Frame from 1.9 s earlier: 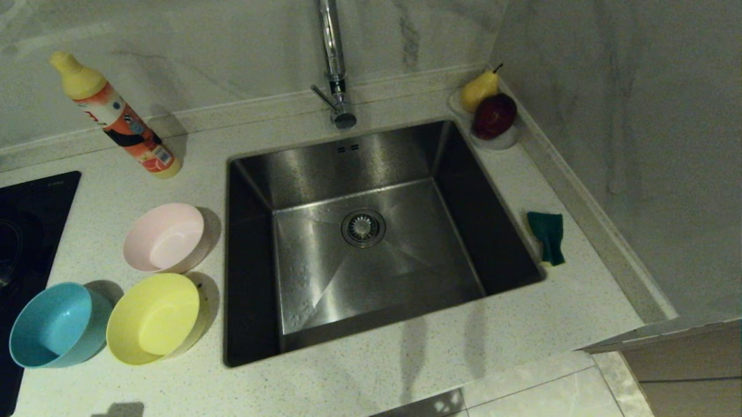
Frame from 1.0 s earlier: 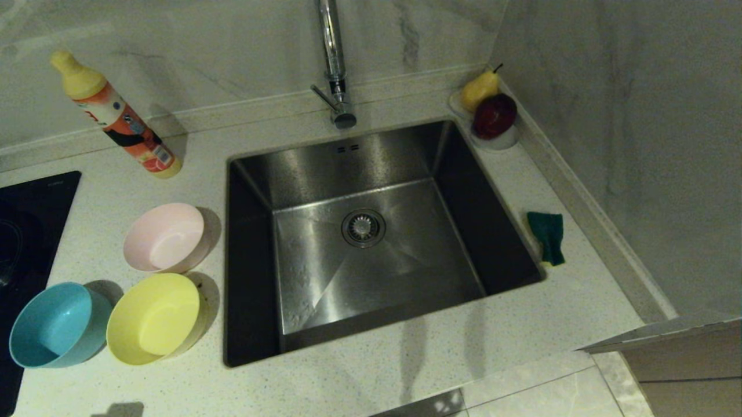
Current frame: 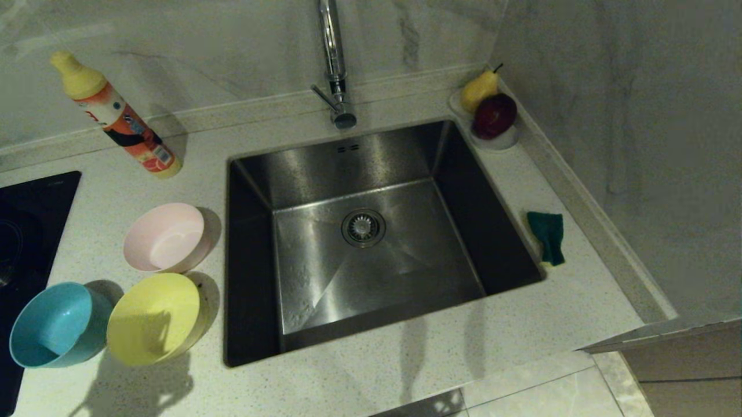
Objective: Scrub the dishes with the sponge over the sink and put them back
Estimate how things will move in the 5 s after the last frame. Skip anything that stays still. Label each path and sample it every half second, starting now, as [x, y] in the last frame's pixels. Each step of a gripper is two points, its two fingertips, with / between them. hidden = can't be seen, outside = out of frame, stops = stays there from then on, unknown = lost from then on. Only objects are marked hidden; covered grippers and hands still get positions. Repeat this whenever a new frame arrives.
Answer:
robot's left gripper: outside [12, 127]/[13, 127] [193, 76]/[193, 76] [261, 77]/[262, 77] [280, 77]/[280, 77] [297, 79]/[297, 78] [307, 81]/[307, 81] [315, 88]/[316, 88] [315, 96]/[316, 95] [312, 99]/[312, 99] [265, 48]/[266, 48]

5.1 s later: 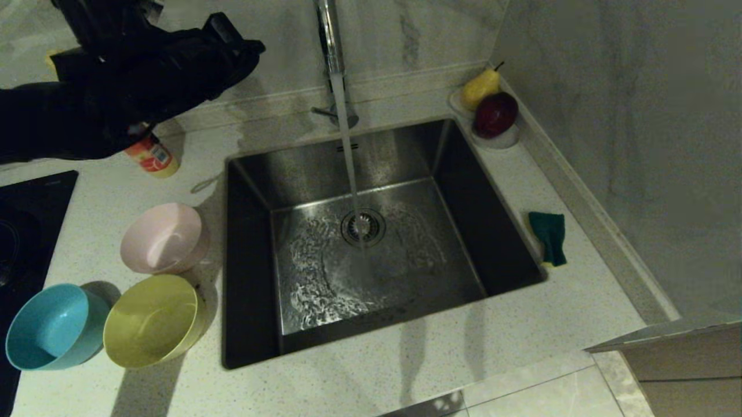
robot's left gripper: [258, 50]/[259, 49] [161, 75]/[162, 75] [49, 160]/[51, 159] [10, 210]/[11, 209] [16, 215]/[69, 195] [51, 204]/[118, 178] [71, 190]/[138, 165] [86, 173]/[152, 152] [96, 162]/[158, 141] [103, 154]/[162, 134] [112, 148]/[168, 129]

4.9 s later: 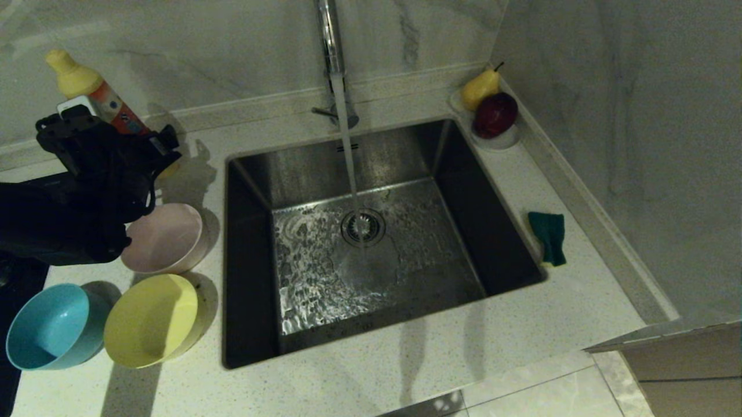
yellow and orange dish soap bottle: [118, 118] [118, 118] [118, 117] [124, 111] [106, 90] [61, 81] [15, 91] [9, 123] [29, 74] [63, 44] [152, 22]
robot's left gripper: [110, 149]/[167, 129] [112, 146]/[168, 126] [115, 142]/[170, 122] [129, 134]/[161, 123] [125, 127]/[152, 117] [57, 77]/[91, 64] outside/[27, 63] outside/[24, 78] [37, 45]/[92, 55] outside outside

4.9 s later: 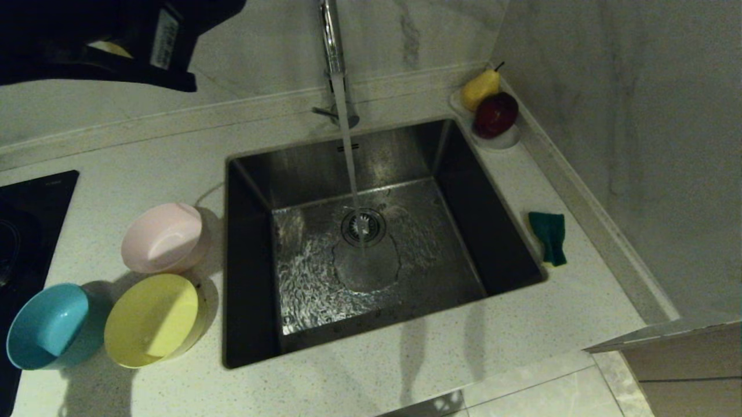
yellow and orange dish soap bottle: [125, 23] [323, 19] [481, 60] [517, 115] [512, 175] [503, 205] [502, 221] [504, 236] [503, 243] [500, 246] [497, 247]
robot's left gripper: outside outside/[365, 13] [403, 28]/[431, 81] [439, 100]/[456, 143] [452, 153]/[463, 188] [450, 181]/[458, 212] [464, 200]/[469, 229] [465, 211]/[467, 239] [459, 220]/[460, 247] [459, 220]/[458, 247] [453, 221]/[452, 248]

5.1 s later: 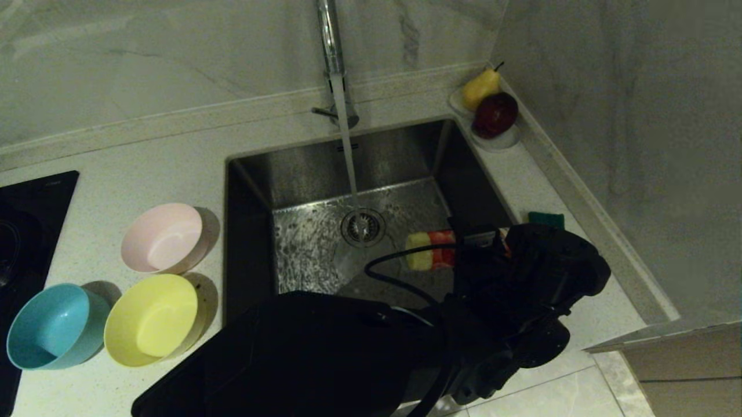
yellow and orange dish soap bottle: [496, 247] [494, 247] [493, 247] [493, 245] [495, 244] [496, 246] [497, 247] [490, 235] [500, 194] hidden hidden
robot's left gripper: [453, 220]/[452, 247] [452, 220]/[451, 246] [449, 221]/[448, 248] [451, 220]/[449, 246] [451, 218]/[450, 244] [453, 219]/[452, 246] [454, 221]/[453, 247] [452, 213]/[458, 238] [450, 190]/[466, 212] [441, 92]/[475, 113] outside

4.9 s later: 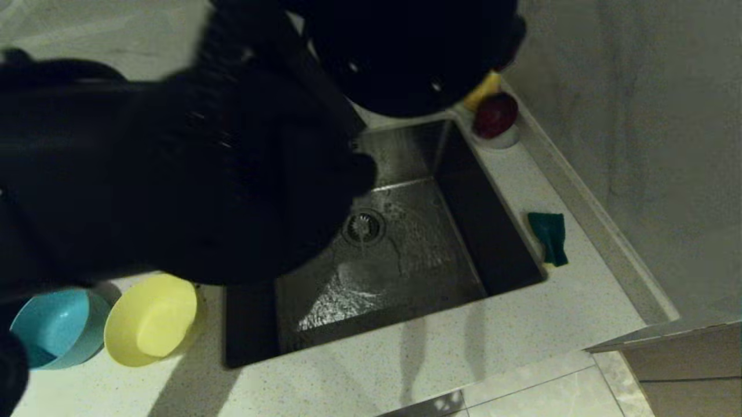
yellow and orange dish soap bottle: hidden hidden hidden hidden hidden [1, 133] hidden hidden [57, 124] [56, 130] [56, 136]
robot's left gripper: outside outside outside outside outside outside [0, 146]/[34, 130] [43, 150]/[72, 135] [51, 150]/[79, 134] [44, 150]/[71, 133] [45, 156]/[70, 138]

